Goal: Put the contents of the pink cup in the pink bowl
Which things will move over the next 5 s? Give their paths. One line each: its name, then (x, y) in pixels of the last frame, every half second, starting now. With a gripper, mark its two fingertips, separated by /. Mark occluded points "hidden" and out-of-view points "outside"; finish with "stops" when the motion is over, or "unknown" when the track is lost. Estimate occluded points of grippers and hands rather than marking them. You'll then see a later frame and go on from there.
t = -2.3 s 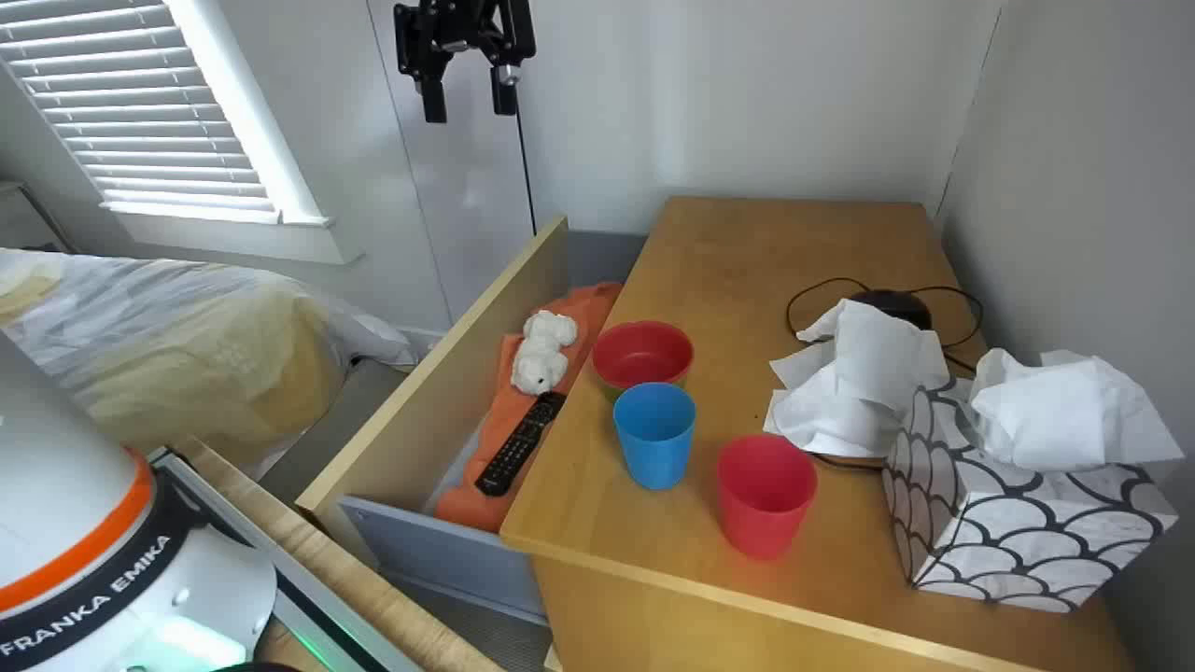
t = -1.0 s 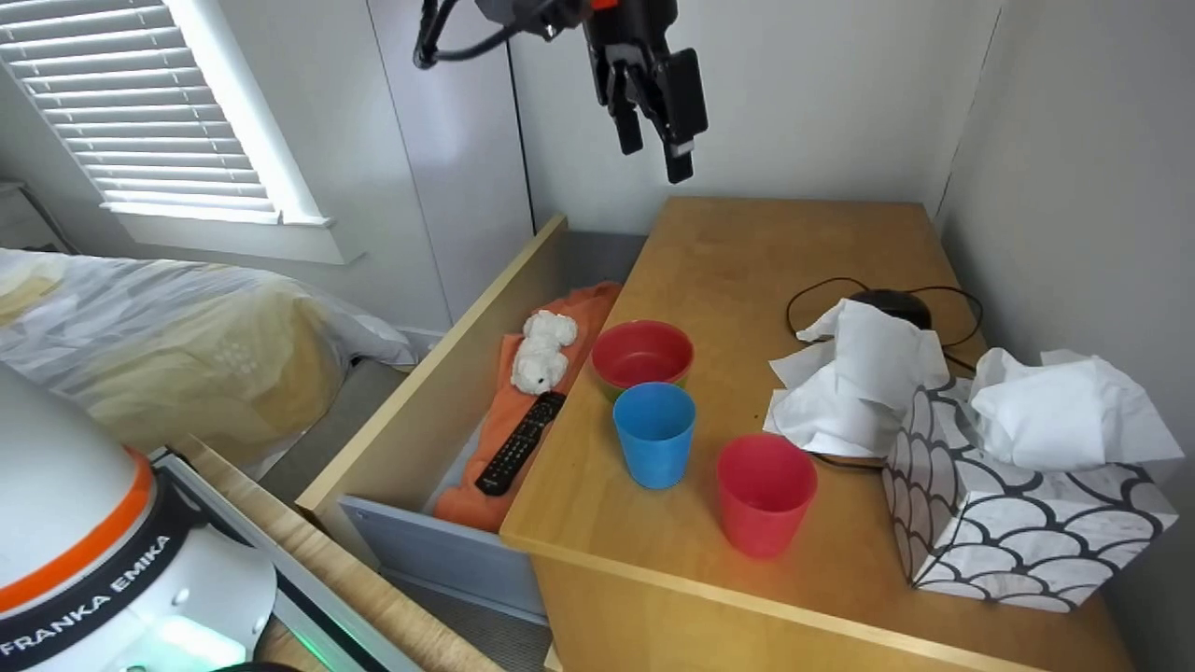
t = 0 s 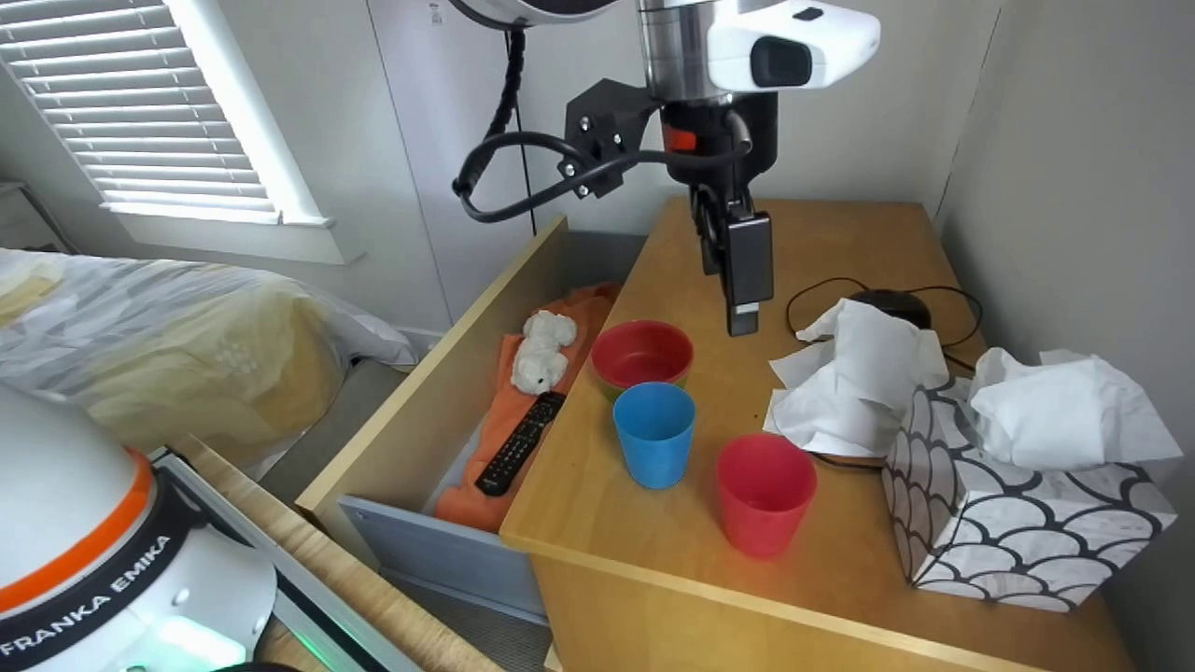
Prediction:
pink cup: (766, 495) (766, 495) (766, 495) (766, 495) (766, 495) (767, 487) (755, 425) (706, 361) (644, 301) (551, 290) (517, 269)
gripper: (744, 328)/(717, 275) (760, 337)/(731, 283) (806, 433)/(783, 365) (783, 462)/(772, 391) (760, 453)/(758, 412) (765, 443)/(765, 441) (761, 402)/(761, 399) (721, 296)/(719, 294) (632, 270)/(630, 268) (535, 259)/(533, 256) (509, 231)/(507, 228)

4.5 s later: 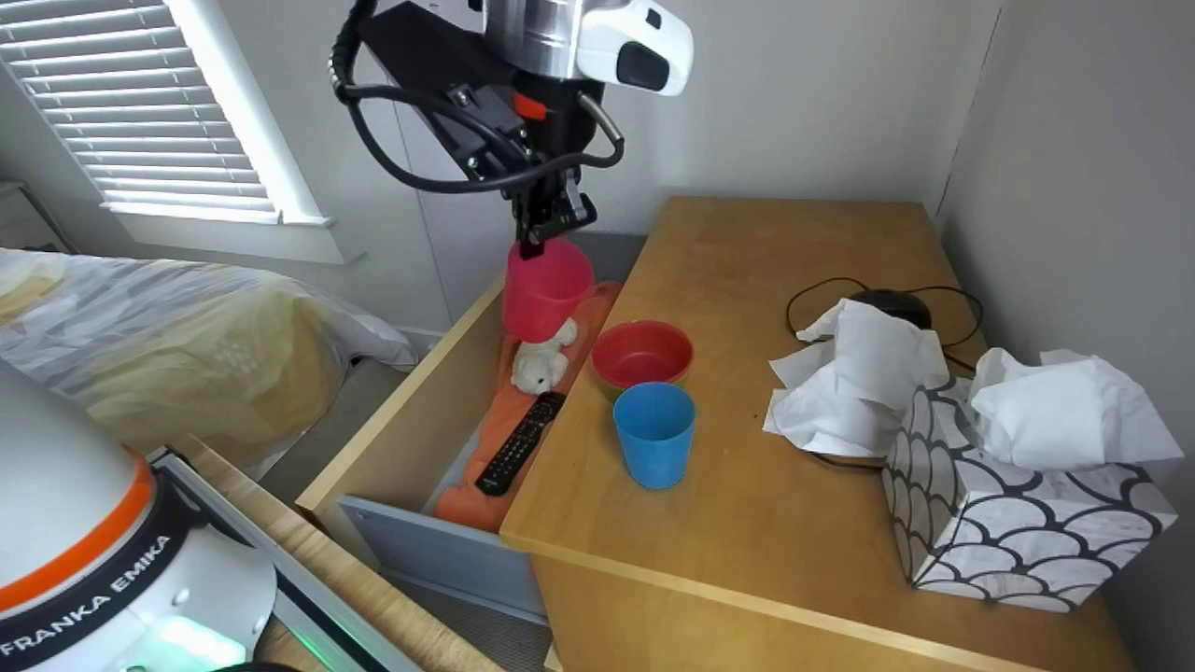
pink cup: (545, 289) (518, 269) (530, 278) (535, 274) (558, 261) (555, 243) (553, 225) (551, 207) (561, 206) stops
gripper: (531, 257)/(529, 254) (509, 230)/(507, 227) (533, 246)/(531, 243) (533, 240)/(531, 236) (562, 229)/(560, 226) (571, 214)/(570, 211) (561, 198)/(560, 195) (561, 180)/(561, 176) (573, 177)/(573, 173) (582, 182)/(582, 179) (588, 185)/(588, 181)

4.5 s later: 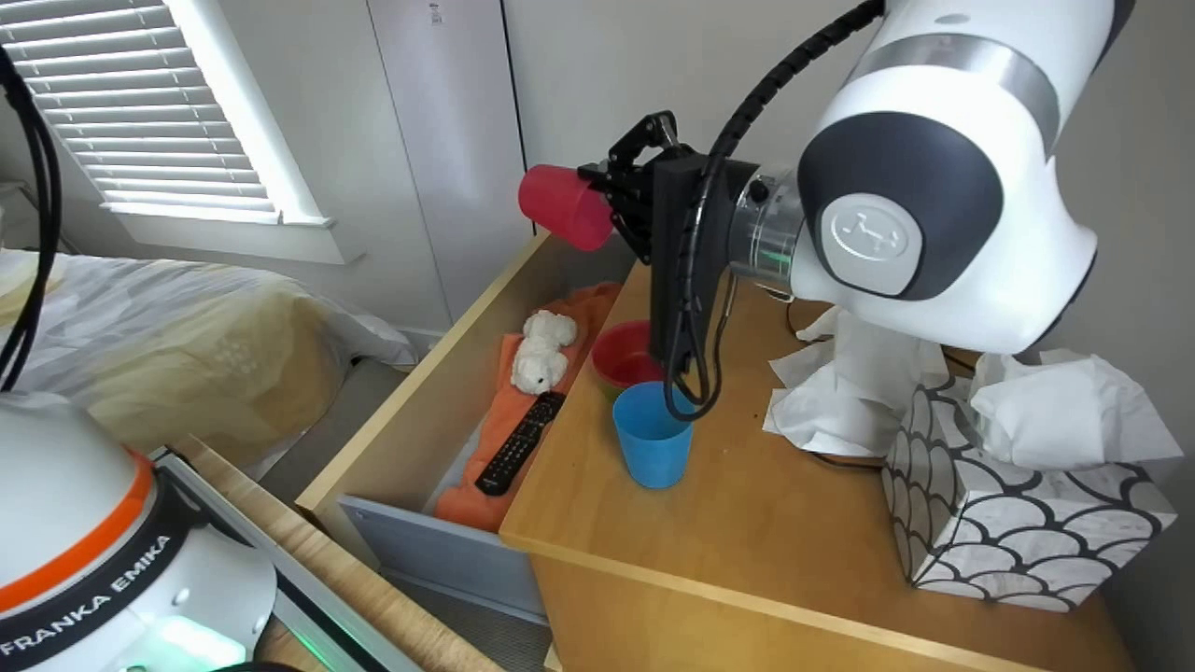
pink cup: (568, 205) (570, 204) (572, 203) (573, 196) (594, 190) (641, 215) (691, 256) (736, 292) (733, 301) (725, 308) (719, 314)
gripper: (581, 182)/(581, 178) (588, 186)/(588, 182) (587, 183)/(587, 179) (587, 174)/(587, 171) (595, 154)/(594, 151) (636, 190)/(634, 188) (676, 231)/(674, 230) (714, 269)/(711, 269) (729, 298)/(726, 298) (707, 290)/(705, 290) (705, 280)/(685, 276)

